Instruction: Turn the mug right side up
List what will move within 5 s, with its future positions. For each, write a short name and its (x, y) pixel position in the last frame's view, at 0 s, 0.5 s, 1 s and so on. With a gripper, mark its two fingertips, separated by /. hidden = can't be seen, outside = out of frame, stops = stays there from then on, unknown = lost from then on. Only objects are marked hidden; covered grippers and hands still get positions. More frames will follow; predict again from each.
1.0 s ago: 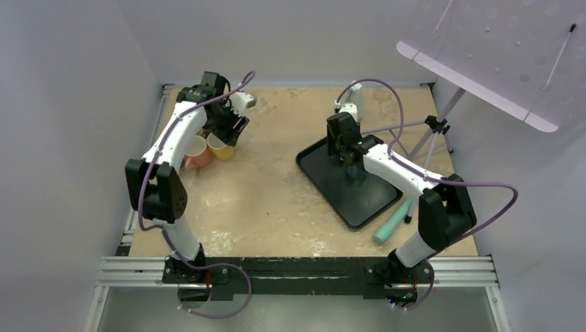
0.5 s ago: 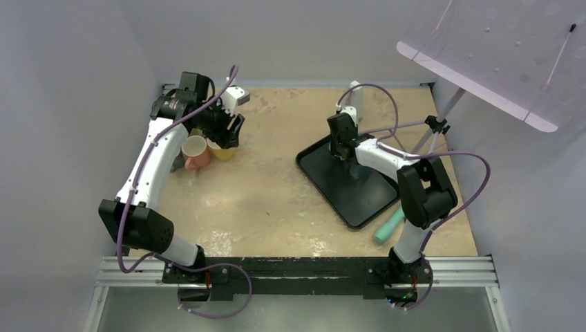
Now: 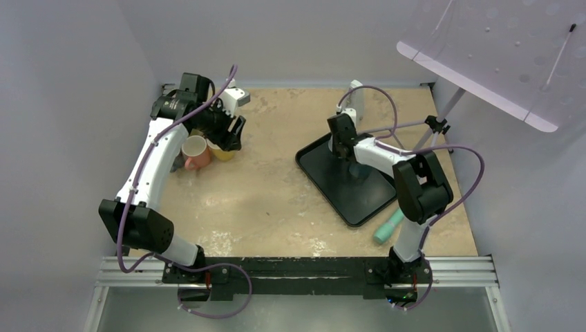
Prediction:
pale blue-white footed mug: (339, 143) (329, 112) (287, 97) (268, 96) (245, 123) (219, 156) (210, 166) stops
dark grey-blue mug: (361, 164) (361, 164) (361, 164) hidden hidden (361, 164) (361, 164) (361, 164) (335, 166) (335, 178) (336, 180)
robot's left gripper: (229, 137)/(241, 147) (239, 133)/(254, 143) (261, 113)/(270, 118) (266, 107)/(268, 108) (240, 128)/(242, 129) (212, 182)/(214, 184) (213, 175)/(215, 177) (213, 168)/(219, 177) (215, 164)/(222, 174) (217, 165)/(225, 176) (216, 169)/(224, 180)
robot's right gripper: (342, 149)/(343, 149) (330, 126)/(332, 127) (286, 114)/(287, 114) (266, 117)/(267, 117) (262, 137)/(279, 135) (328, 134)/(356, 136) (360, 131)/(387, 135) (355, 151)/(374, 152) (323, 171)/(342, 165) (311, 156)/(334, 145) (328, 173)/(340, 169)

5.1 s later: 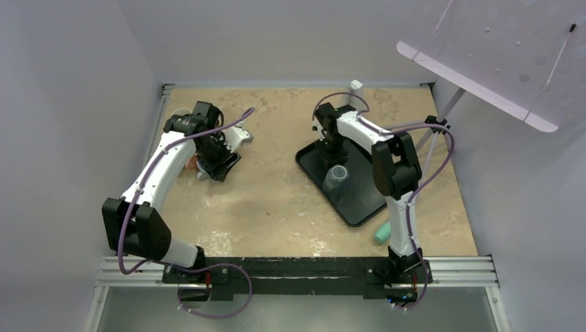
dark grey-blue mug: (336, 180) (328, 170) (313, 157) (299, 144) (285, 144) (268, 142) (247, 124) (247, 118) (243, 116) stops
robot's left gripper: (216, 169)/(224, 180) (220, 164)/(229, 174) (260, 149)/(270, 157) (277, 138)/(281, 143) (280, 151)/(280, 152) (266, 147)/(266, 147) (252, 130)/(252, 130) (253, 123)/(254, 124) (241, 120)/(248, 127) (227, 100)/(243, 113) (199, 149)/(222, 162)
robot's right gripper: (330, 173)/(336, 171) (328, 161)/(331, 160) (319, 139)/(321, 138) (292, 123)/(294, 122) (280, 126)/(282, 124) (285, 121)/(302, 115) (297, 120)/(320, 117) (303, 125)/(327, 121) (306, 129)/(331, 125) (320, 133)/(347, 131) (365, 150)/(391, 154)

